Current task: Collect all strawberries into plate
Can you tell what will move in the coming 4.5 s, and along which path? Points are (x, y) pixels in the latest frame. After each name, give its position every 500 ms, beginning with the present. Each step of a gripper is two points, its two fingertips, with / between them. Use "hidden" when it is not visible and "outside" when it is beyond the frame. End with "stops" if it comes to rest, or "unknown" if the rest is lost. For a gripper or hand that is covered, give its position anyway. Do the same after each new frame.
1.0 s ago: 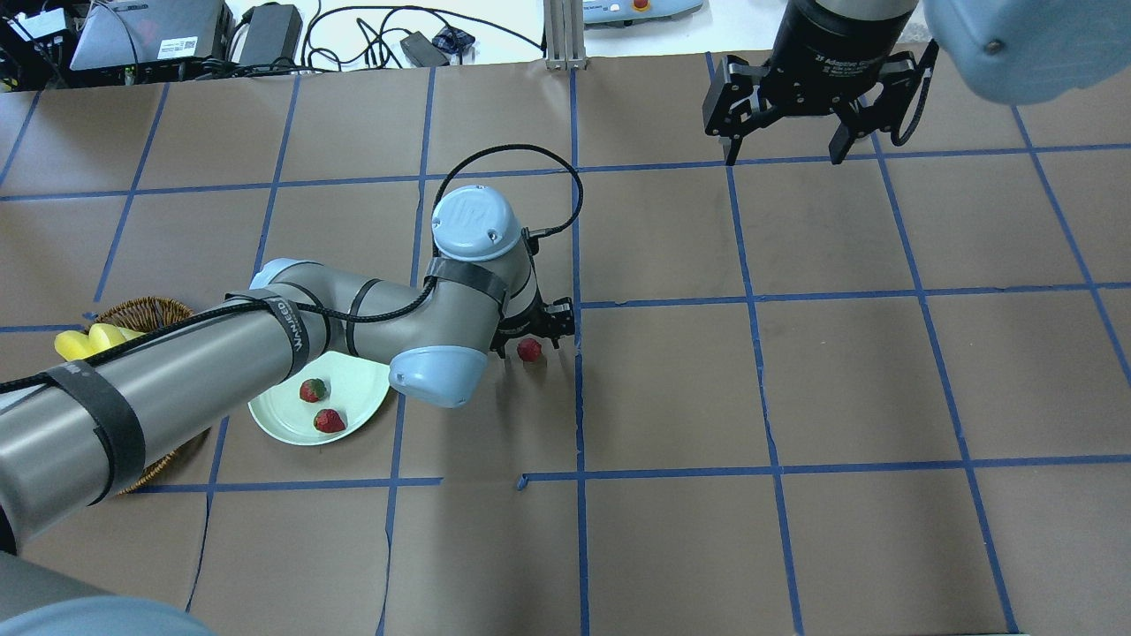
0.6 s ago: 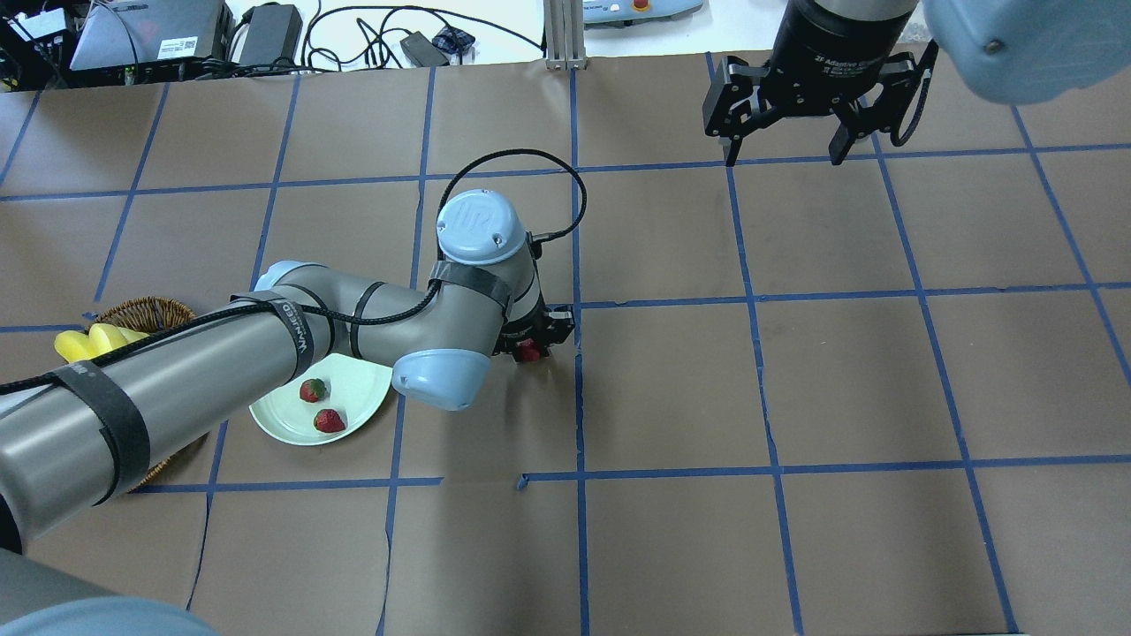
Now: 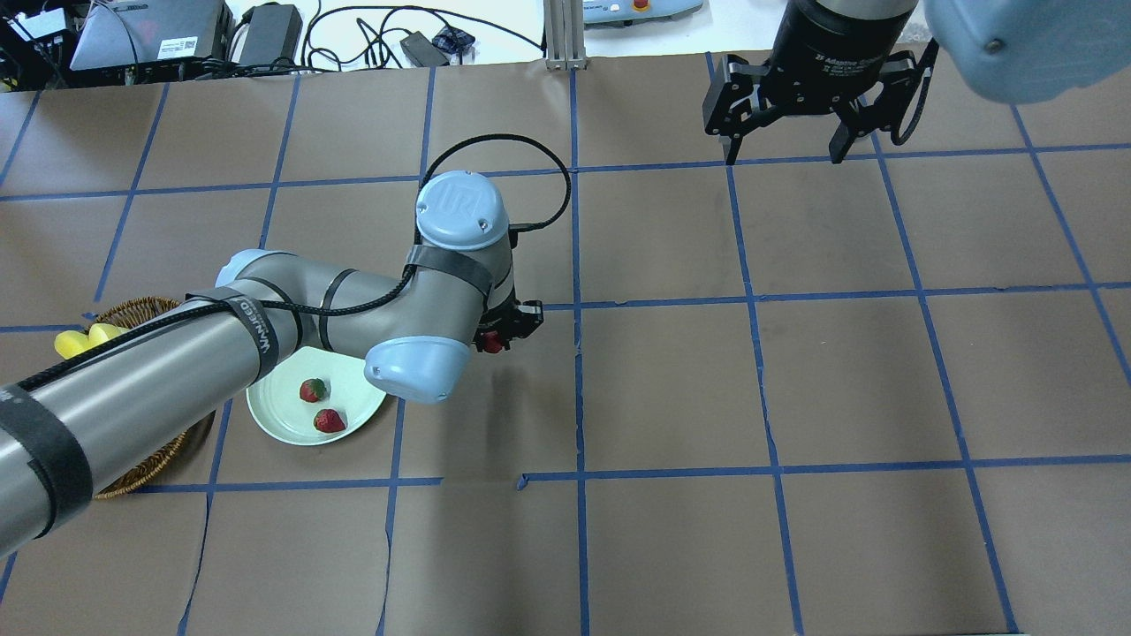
red strawberry: (493, 341) (400, 362) (336, 379) stops
robot's left gripper: (483, 345)/(506, 342) (368, 355)/(393, 356) (326, 385)/(350, 385) (308, 364)/(367, 363) (299, 263)/(377, 262) (305, 162)/(396, 160) (317, 143)/(412, 137) (329, 187)/(422, 181) (322, 195)/(415, 189) (304, 192)/(398, 187)

